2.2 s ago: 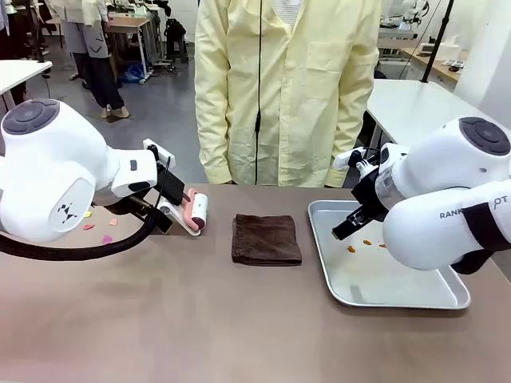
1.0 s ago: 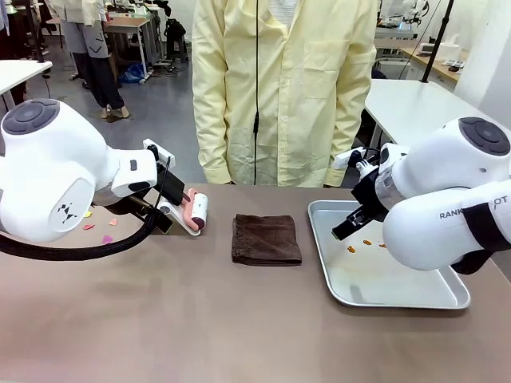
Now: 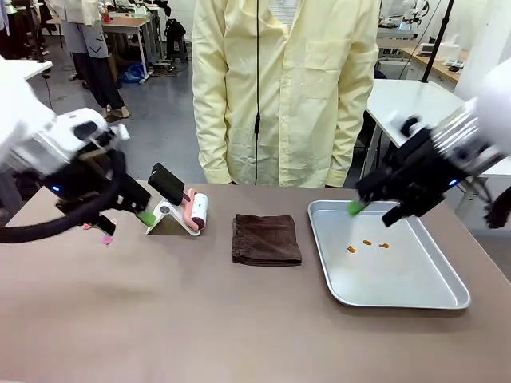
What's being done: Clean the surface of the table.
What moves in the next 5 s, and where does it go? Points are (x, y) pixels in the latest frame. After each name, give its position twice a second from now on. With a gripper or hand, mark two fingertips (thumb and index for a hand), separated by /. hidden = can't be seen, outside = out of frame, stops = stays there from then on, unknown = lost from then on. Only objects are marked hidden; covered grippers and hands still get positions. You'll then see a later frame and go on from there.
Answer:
robot's left gripper: (155, 227)/(119, 232) (60, 133)/(45, 170) outside outside outside (44, 118)/(40, 158) (135, 144)/(115, 172) (152, 159)/(127, 181) (154, 161)/(128, 183) (154, 162)/(129, 183) (165, 162)/(140, 182)
robot's right gripper: (381, 229)/(347, 219) (455, 165)/(444, 122) outside outside outside (454, 198)/(442, 160) (367, 226)/(340, 206) (315, 238)/(287, 217) (300, 238)/(272, 217) (298, 241)/(270, 221) (300, 241)/(269, 229)

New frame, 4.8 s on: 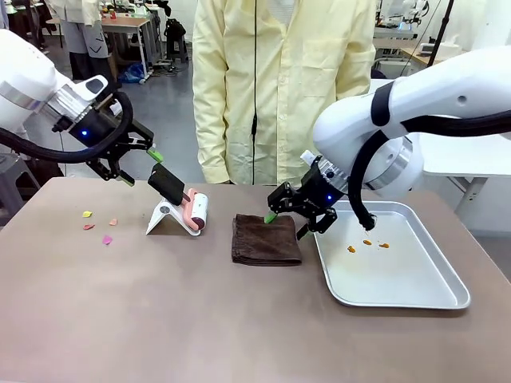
pink lint roller with black handle: (180, 198) (180, 198) (180, 198) (180, 198) (180, 198) (182, 198) (183, 192) (186, 177) (150, 167) (93, 167) (29, 173)
brown cloth: (266, 240) (266, 240) (266, 240) (266, 240) (265, 240) (263, 240) (265, 234) (271, 217) (314, 197) (387, 202) (474, 224)
robot's left gripper: (162, 161)/(137, 183) (166, 162)/(142, 182) (168, 164)/(143, 185) (163, 174)/(156, 180) (160, 176)/(160, 177) (165, 173)/(160, 178) (166, 173)/(161, 178) (168, 156)/(163, 162) (129, 139)/(126, 147) (13, 142)/(17, 152) outside
robot's right gripper: (297, 239)/(268, 223) (300, 242)/(269, 233) (295, 241)/(264, 233) (292, 238)/(262, 229) (281, 236)/(267, 232) (274, 235)/(267, 232) (271, 232)/(268, 230) (267, 206)/(265, 204) (311, 164)/(310, 160) (417, 135)/(419, 130) outside

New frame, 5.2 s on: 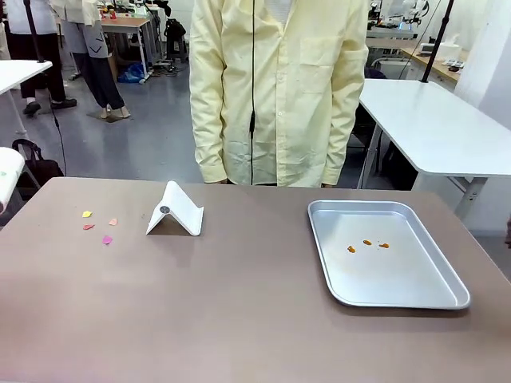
brown cloth: (509, 233) (509, 244) (509, 246) (509, 246) (509, 246) (509, 246) (505, 233) (444, 219) (423, 231) (419, 238) (402, 242)
hand on the right: outside outside outside (327, 191)/(338, 200) (334, 182)/(351, 198) (340, 173)/(363, 195) (339, 170)/(362, 192) (339, 170)/(361, 192) (339, 171)/(361, 193) (338, 172)/(360, 194) (334, 172)/(352, 192)
robot's right gripper: outside outside outside outside outside outside outside (436, 198)/(435, 195) (418, 213)/(415, 211) (415, 227)/(412, 226) (386, 237)/(384, 236)

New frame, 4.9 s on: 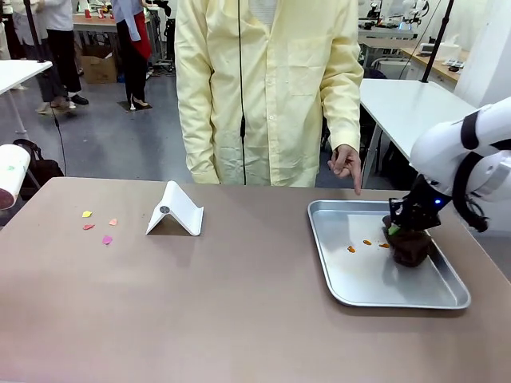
brown cloth: (408, 242) (377, 241) (356, 245) (351, 248) (359, 249) (389, 251) (407, 250) (400, 239) (404, 214) (445, 203) (452, 205)
hand on the right: (336, 173)/(359, 195) (325, 167)/(328, 179) (320, 187)/(321, 194) outside outside outside outside outside outside outside outside
robot's right gripper: (393, 236)/(390, 234) (359, 235)/(357, 233) (339, 240)/(337, 238) (331, 247)/(329, 246) (338, 249)/(336, 248) (377, 251)/(375, 250) (396, 245)/(393, 244) (386, 230)/(384, 229) (405, 193)/(404, 190) (455, 181)/(456, 177) (454, 186)/(455, 182)

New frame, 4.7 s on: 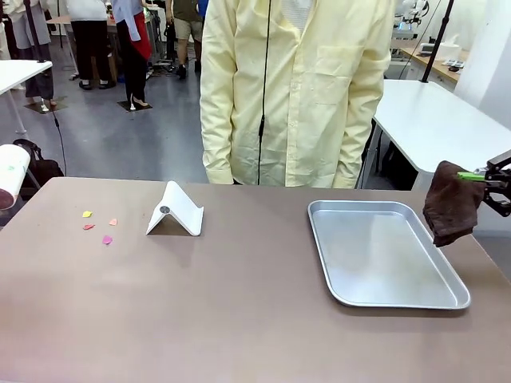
pink lint roller with black handle: (6, 173) (6, 173) (6, 173) (9, 182) (13, 191) (19, 201) (32, 216) (40, 220) (48, 222) (65, 219) (83, 217)
red paper scrap: (89, 227) (89, 227) (89, 227) (89, 227) (89, 227) (89, 227) (89, 227) hidden hidden hidden (117, 207)
robot's left gripper: outside outside outside outside outside outside outside outside (12, 207)/(9, 214) (34, 207)/(31, 214) (55, 203)/(52, 210)

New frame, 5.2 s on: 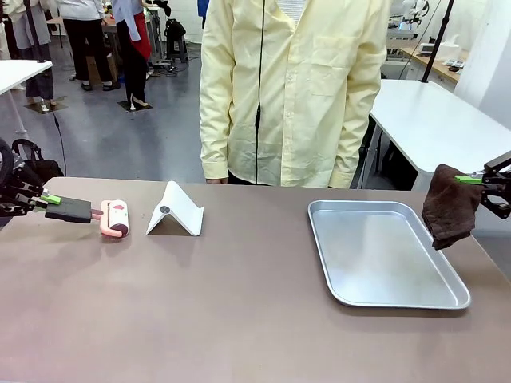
pink lint roller with black handle: (89, 215) (69, 192) (50, 168) (14, 180) (8, 192) (9, 194) (21, 194) (29, 197) (41, 198) (56, 197) (72, 196)
red paper scrap: (117, 207) (103, 183) (88, 158) (30, 165) (21, 178) (24, 179) (46, 184) (62, 193) (74, 195) (86, 192) (98, 190)
robot's left gripper: (60, 202)/(56, 209) (63, 192)/(60, 199) (7, 155)/(8, 163) outside outside outside outside outside outside (13, 186)/(11, 192) (39, 186)/(36, 192)

